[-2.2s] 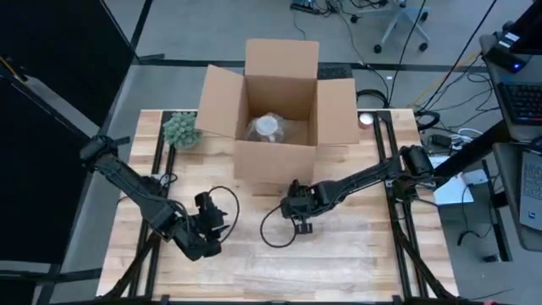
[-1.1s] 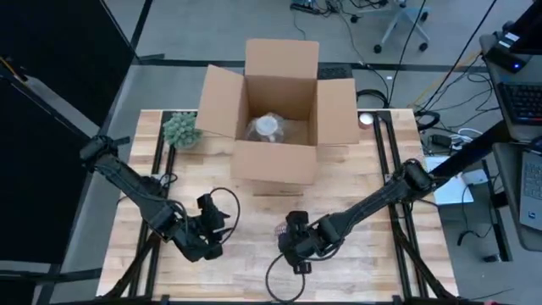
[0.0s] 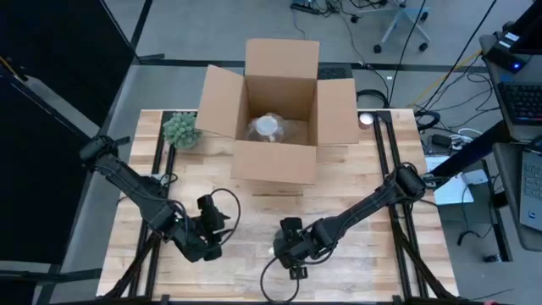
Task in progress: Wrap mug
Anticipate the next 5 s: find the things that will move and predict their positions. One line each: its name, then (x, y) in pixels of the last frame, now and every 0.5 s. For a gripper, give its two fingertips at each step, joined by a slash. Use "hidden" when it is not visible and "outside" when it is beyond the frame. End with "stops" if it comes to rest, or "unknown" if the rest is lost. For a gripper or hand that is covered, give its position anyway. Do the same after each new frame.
clear bubble wrap sheet: (282, 247) (282, 247) (282, 247) (282, 247) (282, 247) (282, 247) (282, 247) (282, 247) (271, 247) (260, 247) (255, 247)
left gripper: (231, 218)/(234, 229) (231, 218)/(234, 229) (229, 221)/(231, 233) (228, 222)/(231, 234) (232, 225)/(233, 237) (239, 229)/(240, 241) (243, 228)/(244, 240) (246, 224)/(246, 236) (251, 218)/(253, 231) (261, 213)/(263, 225) (264, 219)/(265, 232)
right gripper: (280, 240)/(281, 245) (280, 239)/(282, 247) (279, 236)/(284, 251) (296, 217)/(298, 244) (324, 226)/(322, 247) (347, 245)/(343, 257) (353, 252)/(350, 260) (351, 257)/(351, 260) (314, 245)/(314, 248) (280, 235)/(280, 238) (262, 234)/(262, 236)

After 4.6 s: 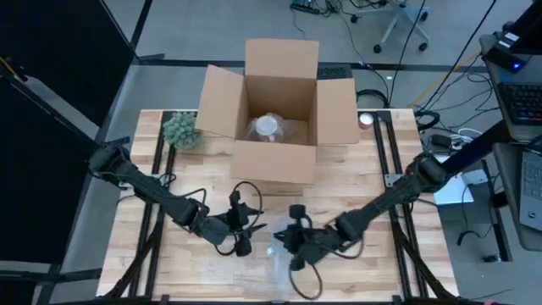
left gripper: (264, 212)/(267, 224) (264, 221)/(265, 235) (263, 222)/(265, 235) (256, 230)/(256, 242) (256, 230)/(256, 242) (256, 229)/(257, 241) (256, 229)/(257, 242) (253, 231)/(254, 243) (267, 231)/(268, 243) (279, 230)/(279, 242) (282, 230)/(282, 241)
right gripper: (274, 234)/(274, 236) (259, 234)/(259, 236) (256, 231)/(257, 242) (252, 215)/(252, 233) (272, 210)/(271, 228) (292, 204)/(289, 224) (287, 202)/(282, 226) (284, 201)/(277, 229) (283, 201)/(276, 229) (285, 198)/(278, 227) (294, 200)/(287, 229)

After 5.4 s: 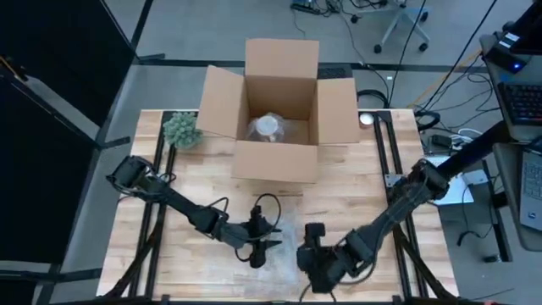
right gripper: (300, 246)/(299, 263) (289, 248)/(292, 267) (287, 247)/(290, 268) (287, 248)/(291, 267) (287, 252)/(290, 269) (286, 259)/(290, 271) (285, 256)/(288, 267) (285, 251)/(285, 263) (282, 246)/(281, 253) stops

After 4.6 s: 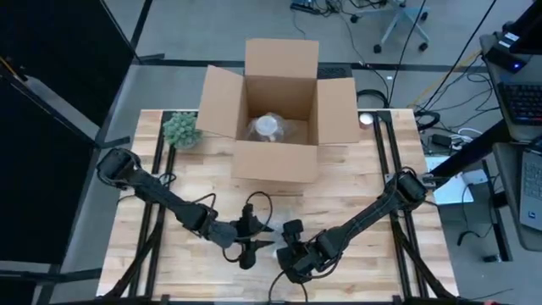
right gripper: (279, 246)/(279, 252) (281, 242)/(280, 249) (283, 238)/(282, 247) (287, 233)/(286, 248) (282, 236)/(281, 249) (277, 238)/(275, 249) (281, 236)/(279, 248) (287, 231)/(286, 246) (283, 217)/(282, 233) (281, 211)/(280, 227) (286, 214)/(284, 231)

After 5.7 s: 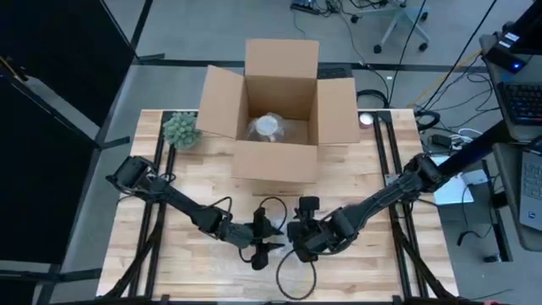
left gripper: (284, 233)/(285, 245) (280, 234)/(281, 246) (276, 236)/(276, 248) (272, 237)/(271, 249) (277, 231)/(277, 243) (280, 226)/(281, 238) (281, 226)/(282, 239) (284, 226)/(284, 239) (288, 224)/(288, 237) stops
right gripper: (292, 219)/(289, 236) (288, 226)/(285, 239) (284, 233)/(282, 242) (279, 240)/(279, 246) (279, 239)/(279, 246) (280, 238)/(280, 245) (285, 235)/(285, 243) (283, 235)/(282, 241) (282, 235)/(281, 241) (284, 234)/(283, 242) (289, 236)/(288, 246)

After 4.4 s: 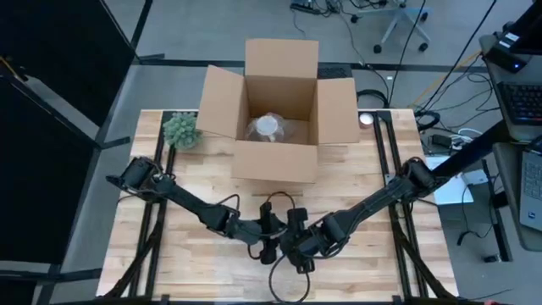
right gripper: (282, 235)/(281, 241) (290, 235)/(288, 244) (288, 239)/(287, 252) (286, 241)/(285, 252) (284, 242)/(283, 251) (282, 242)/(281, 248) (282, 245)/(281, 251) (283, 244)/(282, 250) (283, 242)/(283, 249) (286, 238)/(286, 246) (296, 227)/(296, 239)

